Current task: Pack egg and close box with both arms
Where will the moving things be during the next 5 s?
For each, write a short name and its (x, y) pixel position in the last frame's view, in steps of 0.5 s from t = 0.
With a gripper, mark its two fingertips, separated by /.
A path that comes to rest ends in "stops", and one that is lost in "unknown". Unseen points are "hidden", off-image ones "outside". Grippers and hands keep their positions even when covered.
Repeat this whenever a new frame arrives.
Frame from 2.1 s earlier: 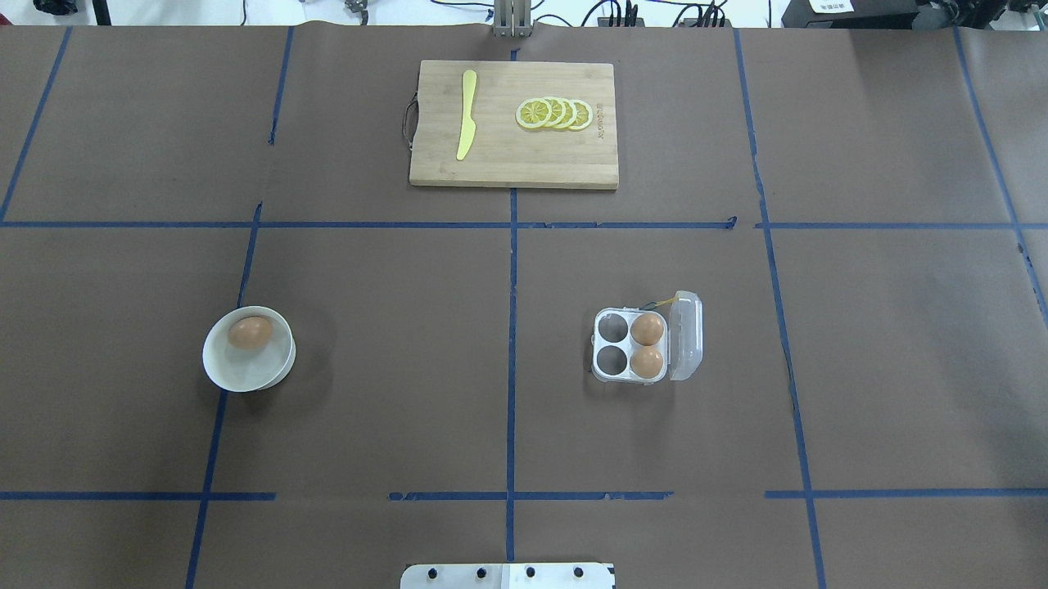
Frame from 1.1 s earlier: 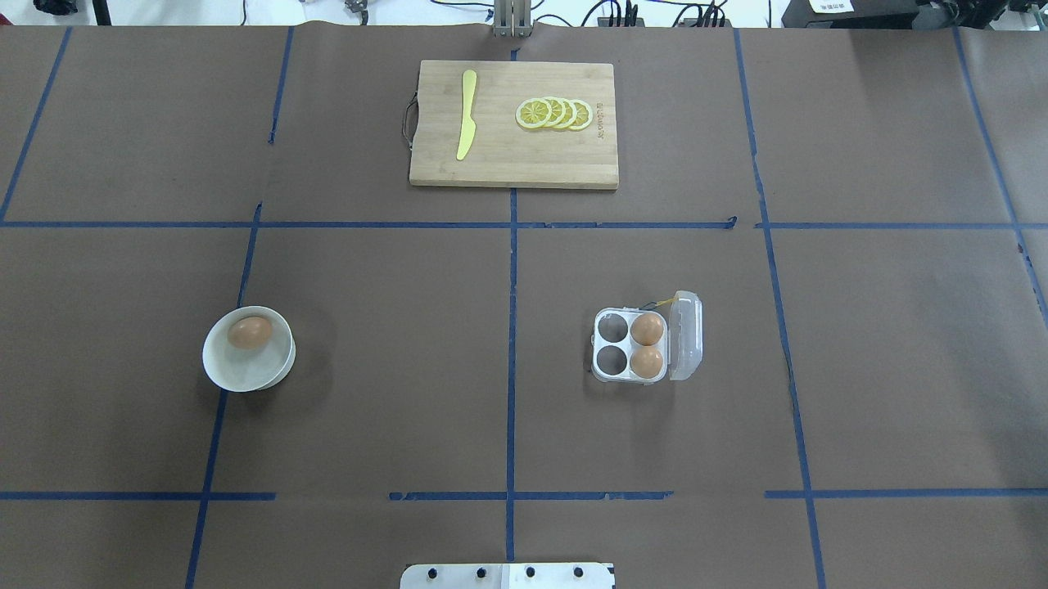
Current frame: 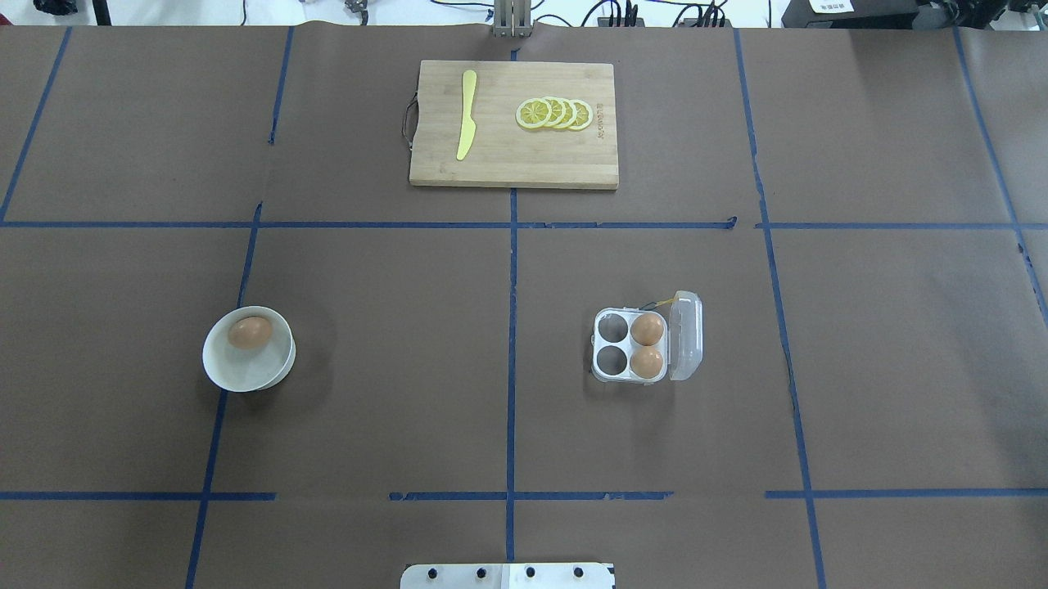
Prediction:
robot's left gripper: outside outside outside outside (65, 231)/(112, 260) (185, 292)/(227, 325) (222, 318)/(251, 352) (228, 326)/(252, 360) (237, 322)/(257, 356) (246, 322)/(265, 354) (246, 323)/(265, 354)

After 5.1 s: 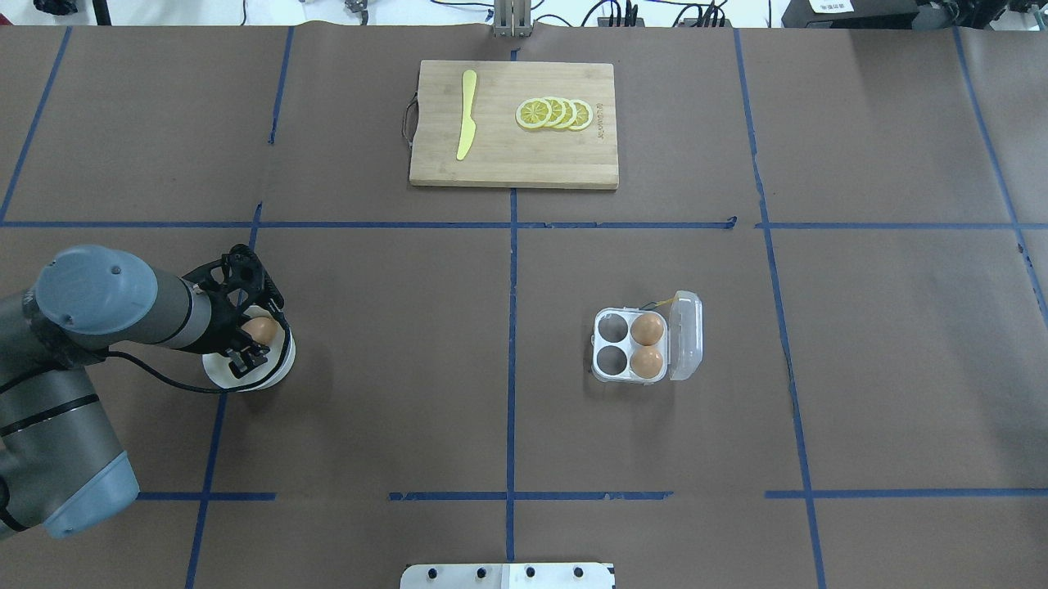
brown egg: (255, 330) (259, 324) (285, 296) (412, 300) hidden hidden hidden (612, 355) stops
robot's left gripper: (247, 324)/(265, 354) (244, 322)/(260, 347) (268, 295)/(287, 319) (396, 299)/(420, 317) (534, 327)/(562, 337) (587, 326)/(616, 334) (601, 342)/(631, 349) (603, 352)/(633, 358) (590, 348)/(646, 358) (540, 311)/(600, 322) (430, 255)/(487, 271)
robot's right gripper: outside outside outside outside outside outside outside outside outside (950, 284)/(1005, 290) (747, 323)/(803, 336)

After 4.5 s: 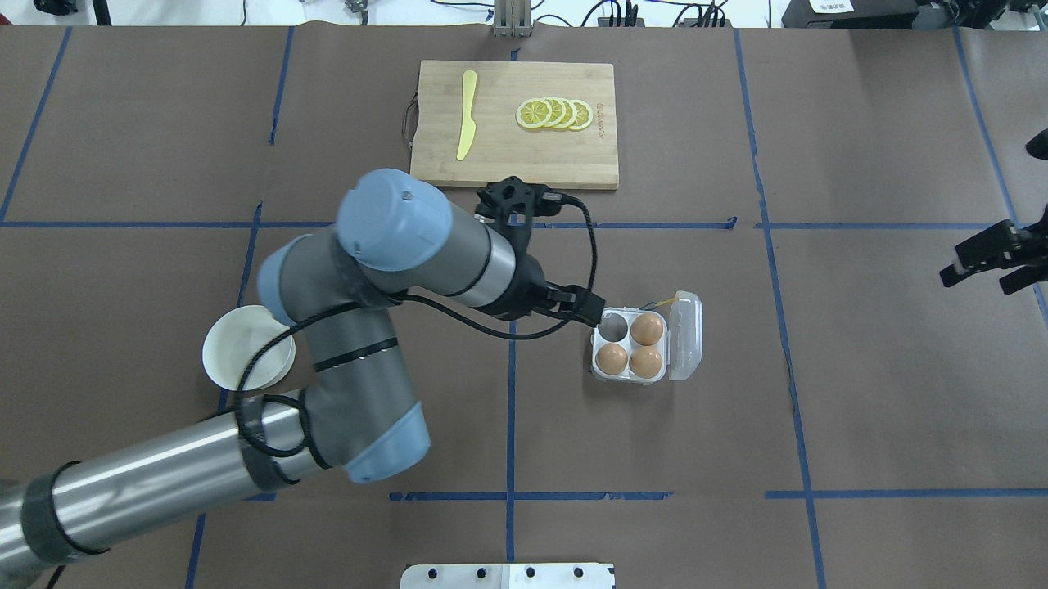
robot's left gripper: (534, 309)/(594, 320) (426, 252)/(482, 268) (373, 221)/(426, 241) (280, 196)/(331, 221) (74, 175)/(121, 215) outside outside outside outside stops
robot's right gripper: (941, 285)/(997, 291) (736, 325)/(792, 339) (610, 332)/(670, 352) (685, 244)/(745, 272) (904, 216)/(964, 231) outside outside outside outside stops

